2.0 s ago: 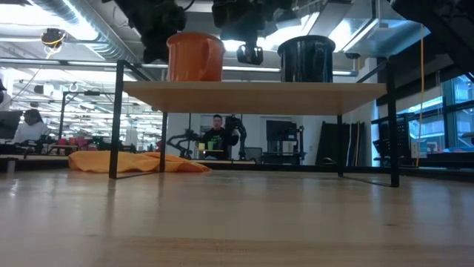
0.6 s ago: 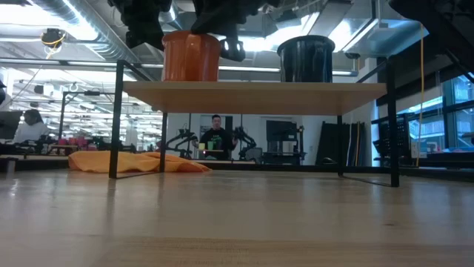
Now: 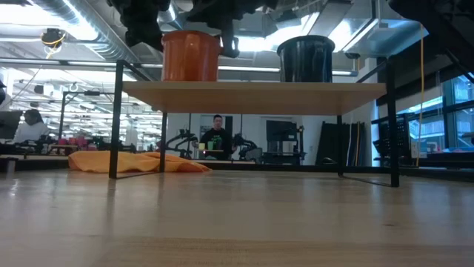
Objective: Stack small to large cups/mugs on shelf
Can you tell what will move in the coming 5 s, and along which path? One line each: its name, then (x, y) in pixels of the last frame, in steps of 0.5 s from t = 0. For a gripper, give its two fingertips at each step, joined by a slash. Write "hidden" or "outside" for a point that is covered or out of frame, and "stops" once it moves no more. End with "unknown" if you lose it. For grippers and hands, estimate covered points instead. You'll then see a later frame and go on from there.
robot's right gripper: (187, 4)/(187, 4) (206, 23)/(206, 23) (190, 20)/(190, 20) (186, 17)/(186, 18) (197, 16)/(197, 16) (192, 22)/(192, 22) (187, 19)/(188, 20) (185, 15)/(185, 16) (187, 17)/(187, 17) (184, 15)/(184, 15) (196, 24)/(196, 24)

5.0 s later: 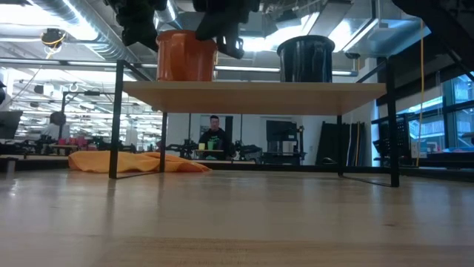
black enamel mug: (307, 62) (307, 62) (307, 62) (307, 62) (307, 62) (305, 62) (298, 61) (290, 59) (278, 58) (266, 57) (258, 59)
robot's left gripper: (161, 53)/(161, 53) (161, 52)/(161, 52) (161, 52)/(161, 52) (163, 50)/(163, 50) (177, 37)/(177, 37) outside (252, 39)/(252, 39) (248, 44)/(248, 44) (238, 42)/(238, 42) (235, 33)/(235, 33) (235, 34)/(235, 34)
robot's right gripper: (196, 24)/(196, 24) (187, 26)/(187, 26) (184, 25)/(184, 25) (196, 2)/(197, 6) (284, 31)/(286, 34) (338, 71)/(340, 73) (332, 70)/(333, 70) (312, 63)/(313, 64) (301, 61)/(302, 62) (294, 32)/(294, 34) (276, 40)/(277, 42)

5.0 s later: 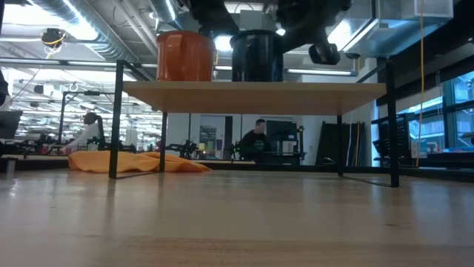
black enamel mug: (258, 59) (247, 62) (242, 63) stops
wooden cup with cord: hidden hidden hidden hidden hidden hidden hidden (6, 153) (15, 153) (26, 153) (53, 154)
robot's left gripper: (235, 34)/(235, 34) (233, 35)/(233, 35) (223, 12)/(223, 12) outside outside outside outside (34, 100)/(34, 100) (32, 88)/(32, 88) outside (7, 137)/(7, 137)
robot's right gripper: (276, 40)/(277, 42) (267, 60)/(268, 61) (267, 51)/(268, 52) outside outside outside outside outside outside outside outside

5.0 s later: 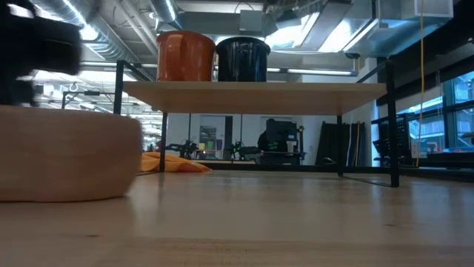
wooden cup with cord: (53, 154) (144, 157) (153, 158) (146, 157) (144, 157) (144, 157) (144, 157) (144, 157) (144, 157) (148, 152) (151, 146)
robot's left gripper: (7, 137)/(7, 137) (123, 128)/(123, 128) (93, 111)/(93, 111) (120, 8)/(120, 8) (101, 22)/(101, 22) outside outside outside outside outside outside
robot's right gripper: outside outside outside outside outside/(272, 0) (178, 39)/(204, 66) (176, 48)/(202, 70) (210, 51)/(238, 65) (208, 100)/(237, 109) (220, 124)/(235, 128) (220, 131)/(224, 132)

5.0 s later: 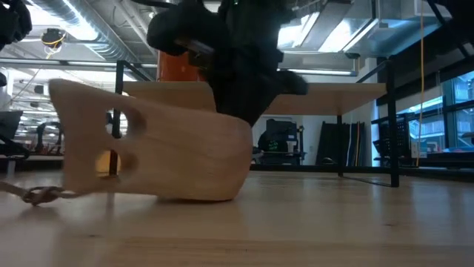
wooden cup with cord: (151, 146) (184, 85) (298, 11) (322, 5) (337, 20) (346, 34) (332, 45) (321, 59) (310, 65) (304, 67) (300, 69)
robot's right gripper: (220, 131)/(224, 132) (212, 89)/(214, 90) outside outside (374, 15)/(376, 16) (347, 37)/(348, 38) (321, 45)/(320, 46) (309, 67)/(309, 68) (299, 74)/(299, 74) (295, 77)/(295, 78) (287, 76)/(287, 78)

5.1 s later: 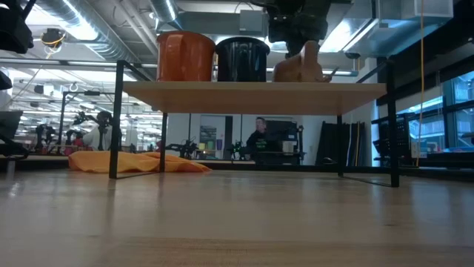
robot's left gripper: outside outside outside outside outside outside outside outside outside outside (98, 24)/(98, 24)
robot's right gripper: (287, 76)/(287, 78) (289, 72)/(288, 75) (282, 10)/(283, 14) outside outside outside outside outside outside outside outside

